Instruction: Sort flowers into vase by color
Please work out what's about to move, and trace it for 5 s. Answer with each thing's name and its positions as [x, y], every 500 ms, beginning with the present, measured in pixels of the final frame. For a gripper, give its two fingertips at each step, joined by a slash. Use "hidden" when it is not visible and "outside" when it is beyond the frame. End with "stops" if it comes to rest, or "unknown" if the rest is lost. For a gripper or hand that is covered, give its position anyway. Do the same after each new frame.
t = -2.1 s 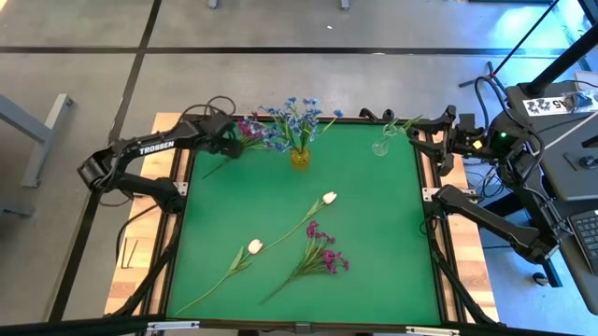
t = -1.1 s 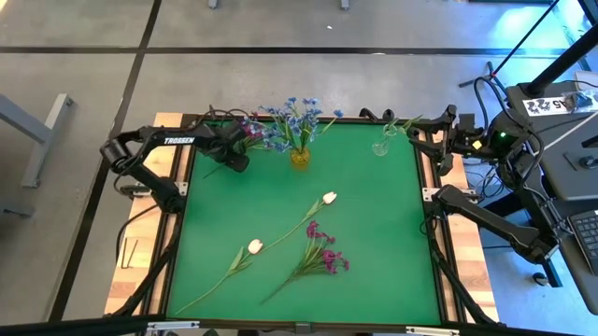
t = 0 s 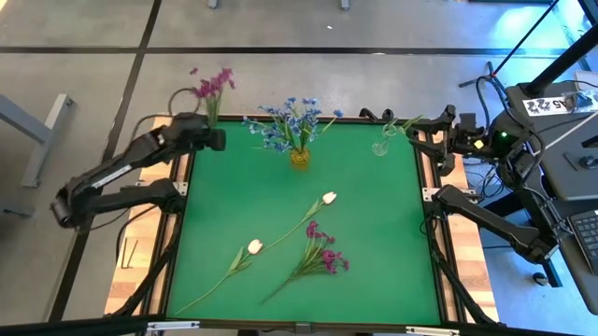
purple flower bunch: [212, 100] [219, 78] [254, 100] [309, 126] [337, 142] [341, 147] [368, 141] [409, 118] [429, 103] [406, 115] [388, 138]
robot's left gripper: [217, 133]/[217, 133] [234, 123]/[234, 124] [263, 141]/[263, 141] [304, 168]/[304, 169] [324, 179]/[324, 179] [325, 180]/[325, 180] [321, 175]/[323, 181] [310, 164]/[313, 173] stops
robot's right gripper: [409, 141]/[410, 126] [406, 134]/[402, 118] [372, 146]/[371, 128] [328, 171]/[327, 152] [323, 172]/[321, 154] [322, 171]/[321, 162] [338, 158]/[338, 155] [394, 115]/[396, 113] [411, 101]/[413, 100] [387, 130]/[389, 129] [377, 145]/[378, 144]

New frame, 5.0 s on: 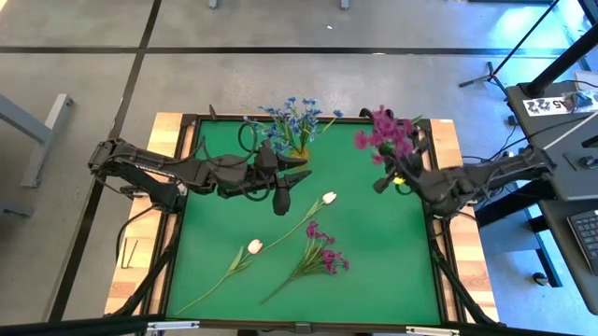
purple flower bunch: [388, 138] [387, 130] [397, 121] [406, 114] [402, 115] [402, 114] [406, 112] [410, 110] [409, 105] [406, 108] [407, 122]
robot's right gripper: [377, 145]/[378, 144] [385, 137]/[386, 136] [383, 121]/[384, 120] [394, 114]/[395, 114] [391, 118]/[393, 117] [395, 113]/[397, 112] [416, 111]/[417, 111] [402, 111]/[404, 110] [397, 106]/[399, 105] [394, 109]/[399, 106] [396, 117]/[410, 111]

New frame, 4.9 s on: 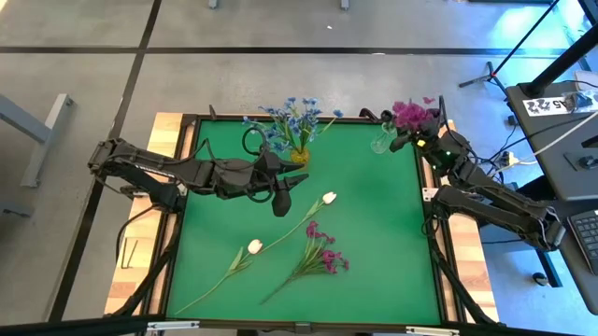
robot's left gripper: [304, 166]/[308, 176] [304, 166]/[308, 176] [304, 167]/[308, 176] [304, 170]/[308, 179] [295, 202]/[297, 211] [290, 228]/[293, 236] [292, 226]/[295, 234] [290, 220]/[294, 228] [289, 226]/[293, 234] [289, 222]/[294, 232] [287, 222]/[289, 226]
robot's right gripper: [395, 116]/[408, 109] [398, 123]/[414, 114] [396, 127]/[414, 113] [412, 121]/[431, 106] [415, 155]/[413, 128] [410, 149]/[408, 122] [387, 129]/[388, 110] [360, 145]/[364, 126] [357, 157]/[360, 137] stops

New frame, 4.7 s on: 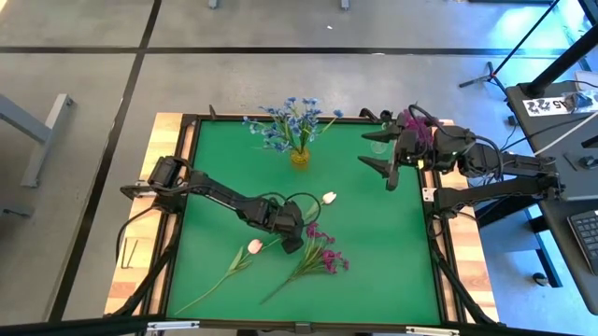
white tulip: [305, 218] [302, 200] [300, 182] [300, 166] [310, 163] [319, 159] [322, 158] [322, 158] [317, 154] [311, 149] [306, 145]
white tulip: [228, 273] [225, 268] [223, 264] stops
robot's left gripper: [287, 222]/[292, 230] [286, 223]/[286, 223] [290, 207]/[290, 207] [291, 184]/[291, 184] [309, 181]/[309, 181] [310, 179]/[310, 179] [310, 179]/[310, 179] [309, 182]/[309, 185] [291, 168]/[296, 178] [275, 162]/[281, 173] [269, 159]/[276, 168]
robot's right gripper: [358, 157]/[362, 137] [358, 158]/[362, 137] [358, 158]/[362, 137] [360, 162]/[361, 141] [330, 177]/[327, 156] [317, 177]/[313, 158] [315, 166]/[315, 163] [314, 167]/[314, 167] [314, 157]/[314, 157] [317, 148]/[317, 148] [307, 143]/[307, 143]

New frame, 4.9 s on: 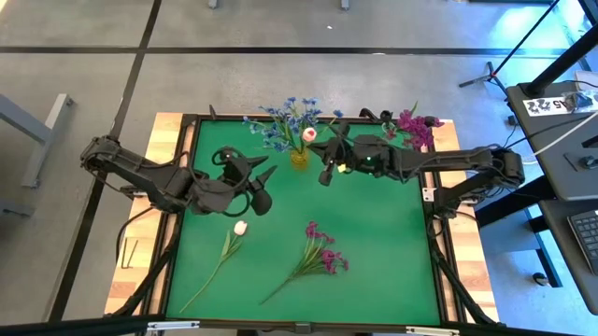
white tulip: [306, 145] [305, 146] [304, 148] [302, 152] [297, 159] [294, 165] stops
white tulip: [221, 260] [221, 260] [221, 260] [221, 260] [221, 260] [221, 260] [221, 260] [221, 260] [222, 261] [225, 263] [237, 249]
robot's left gripper: [269, 158]/[276, 167] [267, 159]/[274, 168] [267, 165]/[274, 173] [268, 167]/[275, 175] [265, 186]/[270, 195] [247, 217]/[252, 224] [226, 250]/[232, 257] [219, 258]/[225, 265] [218, 261]/[225, 268] [222, 262]/[228, 268] [230, 257]/[230, 258]
robot's right gripper: [307, 146]/[307, 146] [305, 143]/[305, 143] [302, 149]/[302, 149] [304, 155]/[306, 150] [323, 162]/[329, 147] [333, 173]/[337, 155] stops

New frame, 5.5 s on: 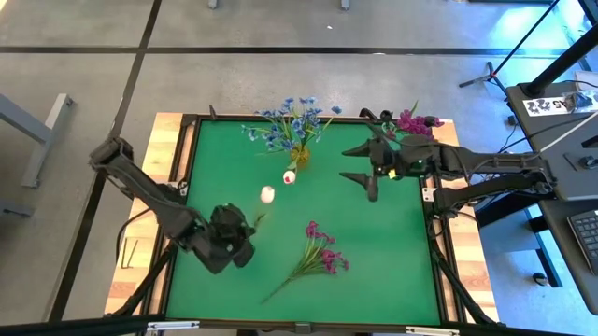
white tulip: [255, 225] [261, 196] [268, 169] [280, 163] [294, 161] [296, 163] [297, 164] [296, 168] [311, 158] [337, 144] [333, 133]
robot's left gripper: [254, 231]/[254, 231] [267, 213]/[267, 213] [281, 190]/[281, 190] [295, 175]/[295, 175] [302, 180]/[302, 180] [302, 181]/[302, 181] [302, 182]/[302, 182] [301, 182]/[301, 185] [277, 171]/[279, 182] [264, 171]/[268, 181] [256, 168]/[259, 177]
robot's right gripper: [340, 174]/[343, 155] [338, 189]/[333, 168] [320, 197]/[313, 177] [314, 200]/[307, 181] [305, 191]/[302, 179] [303, 190]/[302, 183] [304, 190]/[302, 185] [303, 188]/[303, 187] [315, 173]/[315, 173] [332, 158]/[332, 158] [322, 147]/[322, 147]

